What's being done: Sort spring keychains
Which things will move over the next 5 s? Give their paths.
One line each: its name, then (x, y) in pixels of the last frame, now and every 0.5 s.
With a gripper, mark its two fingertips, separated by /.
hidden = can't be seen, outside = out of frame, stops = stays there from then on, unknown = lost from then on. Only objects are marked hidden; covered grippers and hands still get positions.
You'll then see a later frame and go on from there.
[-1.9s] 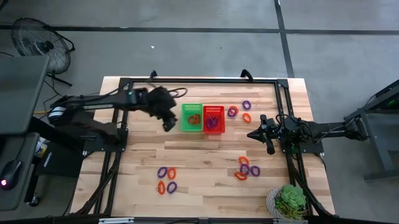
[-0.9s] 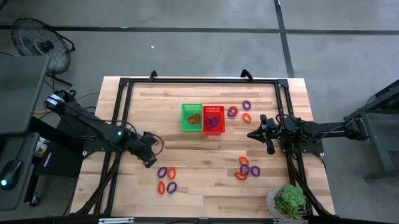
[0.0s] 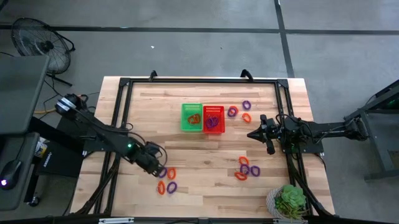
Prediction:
purple spring keychain: (162, 172) hidden hidden hidden hidden hidden (211, 118) (213, 120) stops
robot's left gripper: (154, 164)/(157, 167) (158, 170)/(161, 173) (157, 170)/(160, 173) (158, 171)/(159, 171) (174, 155)/(175, 155) (199, 118)/(200, 118) (210, 117)/(210, 117) (210, 112)/(213, 117) (200, 112)/(203, 119) (184, 111)/(187, 118) (164, 134)/(168, 139)

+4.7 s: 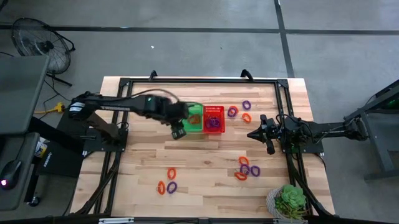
purple spring keychain: (172, 187) (172, 187) (172, 187) hidden hidden hidden hidden hidden (204, 161) (206, 151) (209, 138)
robot's left gripper: (178, 116)/(181, 123) (163, 149)/(167, 154) (164, 173)/(169, 178) (167, 182)/(172, 187) (167, 183)/(173, 188) (166, 182)/(171, 186) (168, 184)/(169, 184) (174, 181)/(175, 181) (199, 154)/(200, 154) (209, 113)/(210, 114) (214, 108)/(214, 108)

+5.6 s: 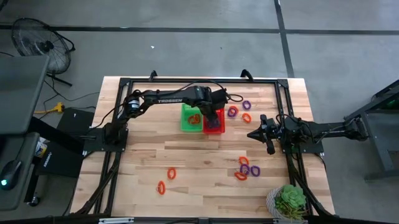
orange spring keychain: (171, 174) (171, 174) (171, 174) (171, 174) (171, 174) (172, 174) (172, 175) (172, 175) hidden (187, 138) (193, 115)
robot's left gripper: (212, 112)/(213, 116) (205, 109)/(209, 115) (193, 117)/(198, 123) (178, 143)/(183, 148) (168, 163)/(174, 168) (165, 169)/(172, 173) (168, 172)/(172, 175) (171, 173)/(172, 174) (172, 161)/(173, 161) (176, 129)/(177, 129) (188, 106)/(189, 107)

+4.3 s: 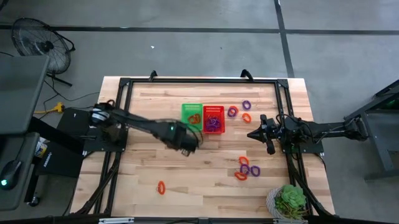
robot's left gripper: (174, 141)/(175, 142) (186, 113)/(186, 114) (189, 103)/(190, 104) (186, 108)/(188, 109) (183, 110)/(188, 113) (176, 119)/(180, 123) (157, 147)/(162, 149) (154, 175)/(159, 175) (157, 185)/(163, 186) (154, 187)/(160, 188) (156, 187)/(157, 187)

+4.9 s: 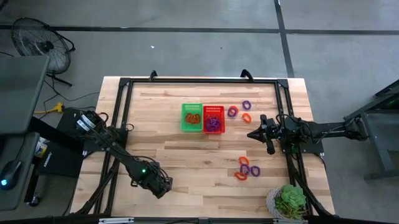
orange spring keychain: hidden hidden hidden (181, 144) hidden (189, 108) (190, 110) (190, 113) (191, 116) stops
robot's left gripper: (155, 187)/(158, 187) (160, 184)/(161, 184) (175, 160)/(176, 160) (186, 127)/(187, 127) (189, 105)/(189, 105) (191, 104)/(192, 104) (193, 107)/(193, 107) (192, 106)/(193, 108) (193, 107)/(194, 111) (194, 108)/(195, 112) (187, 99)/(189, 103)

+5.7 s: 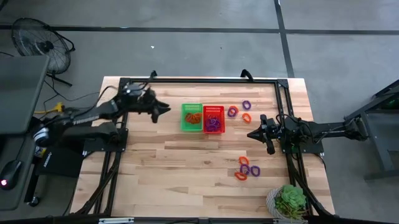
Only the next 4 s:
robot's left gripper: (170, 105)/(171, 107) (159, 108)/(160, 110) (157, 108)/(158, 110) (157, 111)/(159, 113) stops
robot's right gripper: (247, 136)/(247, 135) (247, 136)/(247, 135) (247, 136)/(247, 135) (247, 136)/(247, 135) (247, 136)/(247, 135) (247, 132)/(247, 131) (247, 131)/(247, 130) (247, 131)/(247, 131) (249, 122)/(249, 121)

